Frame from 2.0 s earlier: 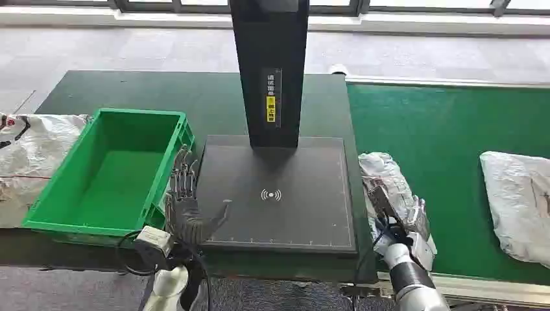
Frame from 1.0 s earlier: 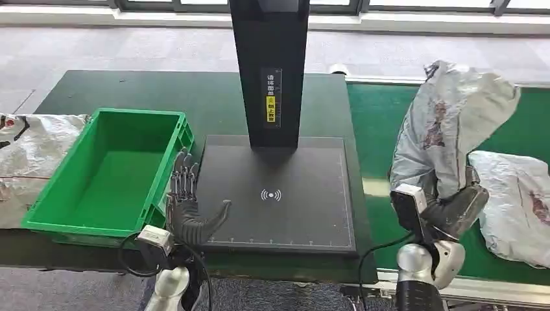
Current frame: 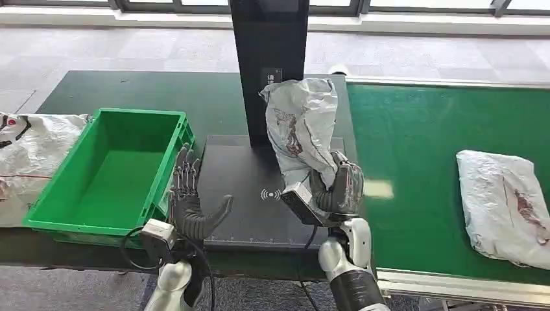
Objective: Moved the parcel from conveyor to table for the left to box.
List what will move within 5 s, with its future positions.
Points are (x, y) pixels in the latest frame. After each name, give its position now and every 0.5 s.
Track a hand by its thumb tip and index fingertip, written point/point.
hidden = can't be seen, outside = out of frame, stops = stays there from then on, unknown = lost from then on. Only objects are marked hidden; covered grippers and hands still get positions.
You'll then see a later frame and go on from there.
white plastic parcel with dark red print: (303, 142) (295, 154) (278, 179) (270, 187) (288, 189) (292, 189) (292, 189) (292, 189) (289, 189) (271, 184) (234, 131)
white plastic parcel with dark red print: (503, 207) (498, 207) (493, 207) (487, 207) (481, 207) (474, 206) (467, 205) (460, 204) (453, 204) (444, 203) (436, 200)
left robot hand: (229, 196)/(198, 159) (229, 195)/(198, 159) (231, 194)/(201, 157) (232, 193)/(201, 158) (231, 193)/(191, 158) (248, 189)/(218, 155) (269, 186)/(254, 151) (290, 182)/(290, 148) (288, 189)/(284, 176) (273, 192)/(266, 179) (240, 141)/(230, 125)
right robot hand: (314, 173)/(336, 153) (305, 179)/(326, 162) (288, 192)/(306, 177) (289, 193)/(309, 163) (356, 161)/(436, 127) (386, 154)/(491, 127) (403, 156)/(519, 137) (420, 158)/(548, 148) (422, 160)/(548, 152) (421, 160)/(548, 152) (433, 165)/(549, 168)

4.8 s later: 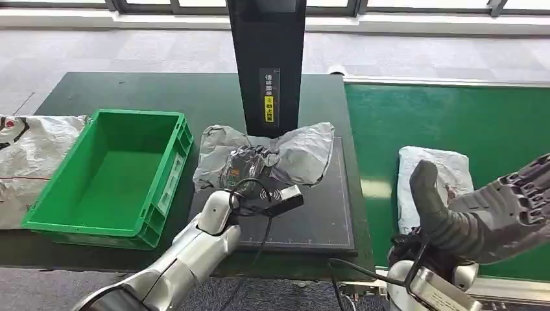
white plastic parcel with dark red print: (262, 158) (191, 89) (142, 109) (104, 129) (113, 143) (121, 152) (129, 160) (134, 167) stops
white plastic parcel with dark red print: (439, 201) (431, 199) (423, 199) (416, 198) (410, 198) (405, 198) (401, 198) (396, 198) (393, 198) (390, 197) (388, 196)
left robot hand: (266, 163)/(260, 149) (202, 107)/(184, 88) (157, 122)/(136, 108) (122, 136)/(97, 123) (133, 140)/(99, 121) (148, 147)/(117, 119) (163, 153)/(136, 116) (180, 164)/(159, 114) (198, 176)/(183, 115) (204, 179)/(190, 118) (207, 180)/(193, 119)
right robot hand: (425, 162)/(549, 157) (443, 171)/(549, 183) (450, 176)/(549, 193) (455, 180)/(549, 202) (451, 179)/(546, 197) (444, 174)/(532, 174) (437, 169)/(517, 151) (435, 170)/(507, 141) (418, 179)/(475, 165) (393, 183)/(436, 177) (381, 188)/(418, 186)

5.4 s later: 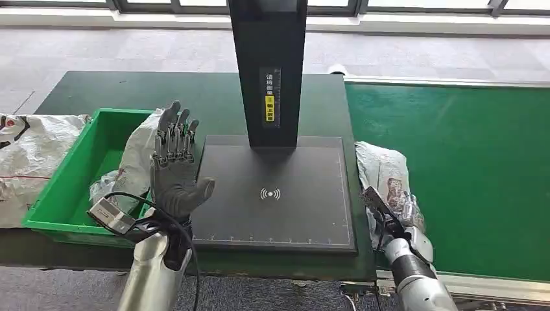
white plastic parcel with dark red print: (387, 195) (387, 192) (408, 183) (399, 161) (364, 167) (323, 180) (291, 191) (293, 193) (295, 195) stops
long white parcel with red logo: hidden hidden hidden (547, 187) (545, 189) (544, 190) (542, 192) (543, 195) (544, 199) (543, 202) (541, 205)
left robot hand: (210, 180)/(196, 120) (211, 180)/(194, 125) (211, 181)/(192, 127) (212, 183)/(194, 130) (214, 183)/(197, 132) (216, 184)/(199, 133) (221, 184)/(203, 135) (234, 186)/(214, 137) (247, 188)/(224, 140) (300, 194)/(281, 131) (312, 197)/(307, 162)
right robot hand: (373, 191)/(407, 193) (374, 186)/(401, 192) (407, 175)/(438, 178) (399, 158)/(431, 148) (364, 163)/(390, 150) (325, 174)/(344, 161) (304, 186)/(326, 166) (359, 207)/(424, 150) (414, 228)/(522, 135) (441, 218)/(549, 185) (442, 181)/(549, 192)

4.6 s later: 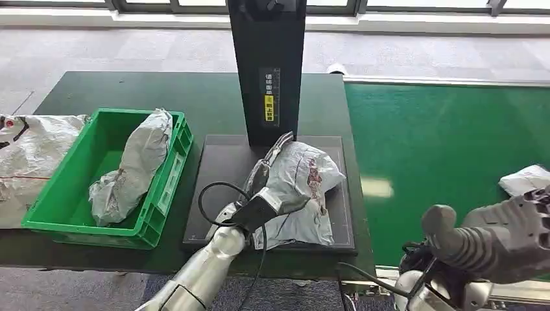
white plastic parcel with dark red print: (296, 196) (296, 198) (295, 198) (294, 197) (287, 190) (298, 186) (160, 123) (124, 135) (118, 152) (132, 163) (141, 168)
long white parcel with red logo: (542, 203) (541, 205) (538, 207) (536, 209) (532, 210) (527, 211) (523, 213) (519, 214) (514, 214) (510, 216) (506, 218)
left robot hand: (308, 199)/(291, 134) (314, 197)/(311, 169) (314, 198)/(313, 174) (311, 199)/(311, 179) (297, 199)/(291, 181) (292, 180)/(289, 154) (160, 132)/(132, 108) (116, 138)/(86, 119) (116, 145)/(90, 134) (141, 147)/(119, 140) (154, 148)/(129, 129)
right robot hand: (440, 208)/(549, 188) (443, 174)/(549, 192) (443, 174)/(549, 193) (443, 174)/(549, 193) (442, 174)/(549, 193) (442, 174)/(549, 192) (447, 174)/(549, 196) (444, 176)/(549, 198) (443, 179)/(548, 201) (440, 179)/(545, 200) (435, 178)/(543, 196)

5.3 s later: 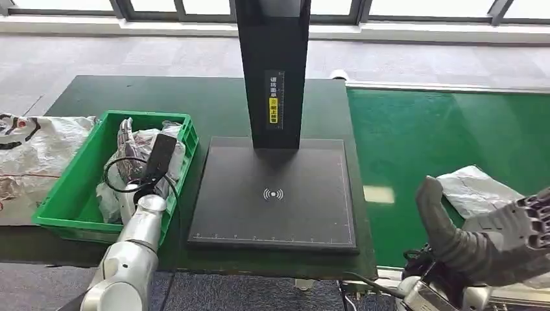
long white parcel with red logo: (504, 219) (497, 218) (491, 218) (485, 218) (479, 218) (472, 218) (467, 217) (461, 217) (454, 216) (448, 216) (442, 216)
left robot hand: (159, 149)/(130, 119) (155, 157)/(125, 133) (130, 172)/(75, 143) (123, 179)/(66, 143) (137, 174)/(63, 142) (139, 200)/(92, 129) (147, 211)/(104, 131) (161, 215)/(121, 136) (166, 213)/(129, 140) (173, 208)/(138, 140) (180, 202)/(146, 138)
right robot hand: (431, 178)/(542, 192) (431, 180)/(547, 192) (444, 181)/(549, 205) (482, 184)/(549, 216) (483, 188)/(549, 218) (489, 199)/(549, 216) (486, 209)/(544, 227) (475, 214)/(533, 228) (470, 212)/(526, 223) (478, 198)/(538, 200) (464, 190)/(528, 180)

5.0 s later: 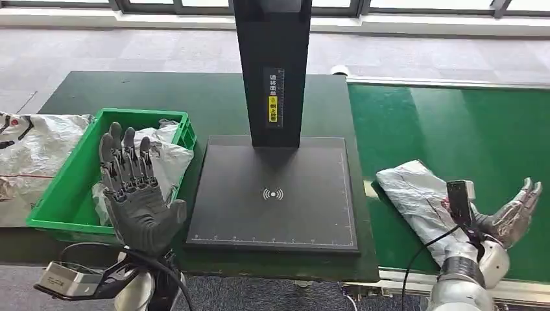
long white parcel with red logo: (442, 216) (435, 216) (428, 215) (424, 212) (419, 208) (415, 181) (412, 137) (341, 131) (296, 147) (289, 172) (284, 186)
left robot hand: (180, 202)/(146, 138) (183, 201)/(150, 138) (185, 200)/(152, 138) (186, 202)/(153, 139) (187, 203)/(153, 140) (186, 205)/(151, 142) (184, 206)/(149, 144) (186, 204)/(153, 142) (187, 203)/(156, 141) stops
right robot hand: (464, 190)/(528, 180) (436, 192)/(487, 183) (421, 195)/(465, 190) (415, 199)/(453, 199) (409, 204)/(441, 208) (410, 192)/(439, 192) (417, 170)/(445, 158) (359, 165)/(381, 145) (317, 173)/(335, 141) (303, 184)/(322, 140) (294, 190)/(315, 139)

